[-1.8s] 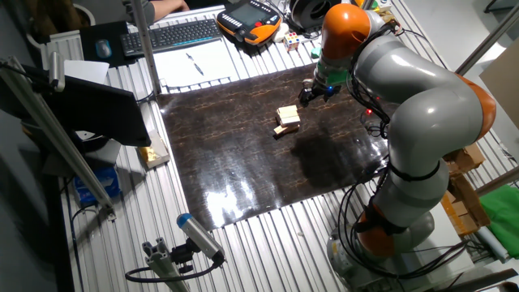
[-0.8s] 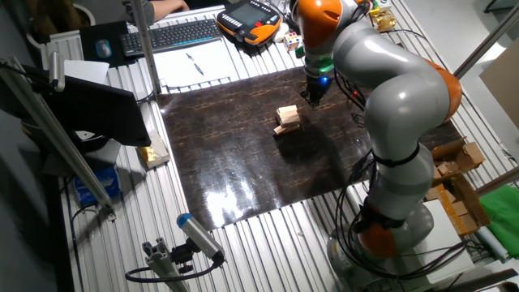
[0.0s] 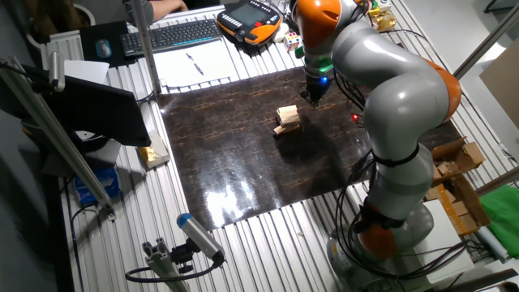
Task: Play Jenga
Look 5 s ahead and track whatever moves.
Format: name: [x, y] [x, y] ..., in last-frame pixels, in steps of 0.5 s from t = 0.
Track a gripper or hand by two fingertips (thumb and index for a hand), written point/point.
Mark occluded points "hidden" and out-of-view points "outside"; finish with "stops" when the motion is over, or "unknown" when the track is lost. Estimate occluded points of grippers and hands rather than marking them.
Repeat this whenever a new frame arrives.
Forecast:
black robot gripper: [312, 108]/[316, 103] [312, 107]/[316, 104] [312, 107]/[316, 105] [312, 107]/[316, 105] [307, 106]/[312, 104] [296, 103]/[302, 102] [281, 106]/[289, 106] [268, 109]/[279, 111] [264, 109]/[276, 113] stops

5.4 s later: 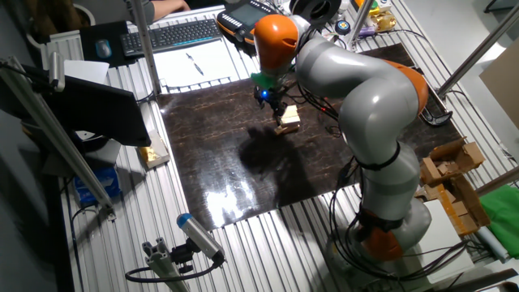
black robot gripper: [263, 109]/[277, 119] [265, 115]/[280, 126] [267, 119]/[283, 129] [268, 120]/[284, 131] [268, 122]/[284, 132] [270, 124]/[285, 133] [271, 125]/[285, 134] [272, 127]/[285, 134] stops

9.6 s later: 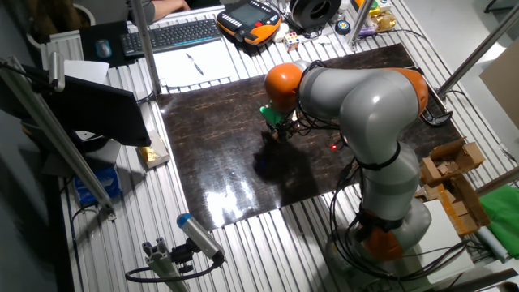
wooden Jenga block: [280, 132] [279, 133] [279, 133] [279, 133] [279, 133] [279, 133] [279, 133] [277, 134] [276, 135] [273, 136] [270, 138]
black robot gripper: [274, 131]/[278, 138] [274, 132]/[278, 138] [273, 132]/[277, 139] [273, 132]/[277, 139] [273, 132]/[277, 139] [273, 132]/[277, 139] [273, 132]/[277, 139] [271, 134]/[275, 140] [270, 135]/[274, 141] [268, 135]/[272, 142] [264, 137]/[268, 143]

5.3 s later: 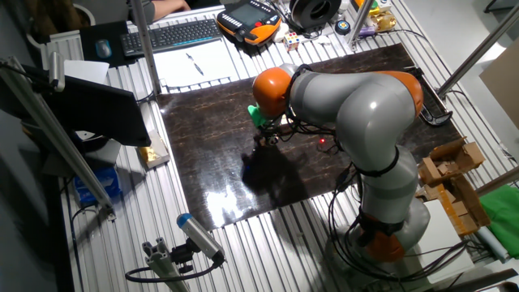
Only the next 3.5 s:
black robot gripper: [262, 137]/[266, 144] [261, 134]/[269, 143] [258, 132]/[269, 137] [255, 129]/[270, 132] [255, 128]/[273, 130] [258, 126]/[276, 128] [262, 125]/[280, 126] [266, 124]/[284, 125]
human hand: [182, 10]/[189, 10] [182, 10]/[189, 10] [182, 10]/[189, 10] [182, 10]/[189, 10] [182, 10]/[191, 10] [181, 12]/[191, 13] [181, 17]/[191, 19] [180, 22]/[191, 26]

